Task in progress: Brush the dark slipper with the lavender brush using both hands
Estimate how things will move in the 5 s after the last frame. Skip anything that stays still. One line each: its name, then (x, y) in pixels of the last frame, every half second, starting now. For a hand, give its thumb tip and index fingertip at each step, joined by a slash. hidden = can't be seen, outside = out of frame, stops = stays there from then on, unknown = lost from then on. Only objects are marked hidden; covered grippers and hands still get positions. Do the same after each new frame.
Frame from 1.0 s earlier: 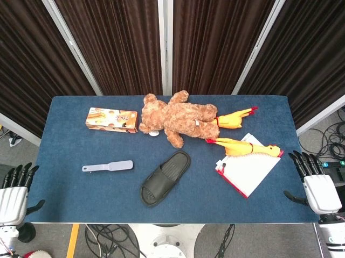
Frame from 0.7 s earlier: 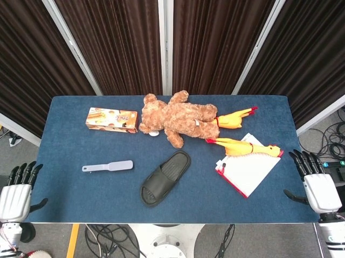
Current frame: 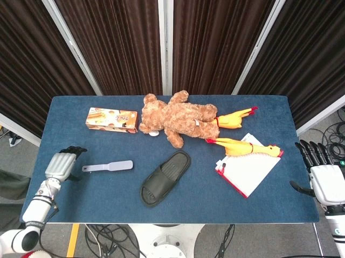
lavender brush: (108, 167) (108, 167) (108, 167) (109, 168) (109, 167) (113, 161) (120, 182) (128, 183) (132, 172) (137, 181) (136, 175)
left robot hand: (79, 179)/(86, 150) (93, 177)/(98, 159) (99, 181)/(101, 163) (103, 182)/(105, 165) (106, 180)/(106, 166) (108, 171)/(111, 162) (114, 189)/(121, 177) (122, 188)/(129, 177) (127, 178)/(133, 168) (132, 186)/(138, 176) (131, 181)/(137, 171)
right robot hand: (291, 182)/(295, 143) (292, 183)/(297, 144) (292, 184)/(298, 145) (293, 185)/(299, 146) (296, 187)/(303, 147) (270, 185)/(265, 147) (210, 182)/(188, 154) (190, 177)/(166, 156) (185, 174)/(166, 156) stops

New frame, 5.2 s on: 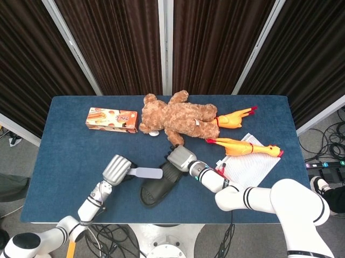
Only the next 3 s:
lavender brush: (135, 172) (135, 184) (133, 181) (133, 187) (125, 180) (116, 173) (113, 171)
left robot hand: (130, 177)/(136, 168) (131, 189)/(137, 180) (128, 186)/(135, 177) (129, 192)/(136, 183) (121, 186)/(127, 176) (113, 179)/(117, 164) (100, 178)/(104, 150)
right robot hand: (184, 174)/(165, 156) (184, 174)/(165, 157) (184, 175)/(165, 157) (184, 175)/(164, 157) (186, 174)/(164, 152) (199, 167)/(177, 141) (227, 166)/(212, 133)

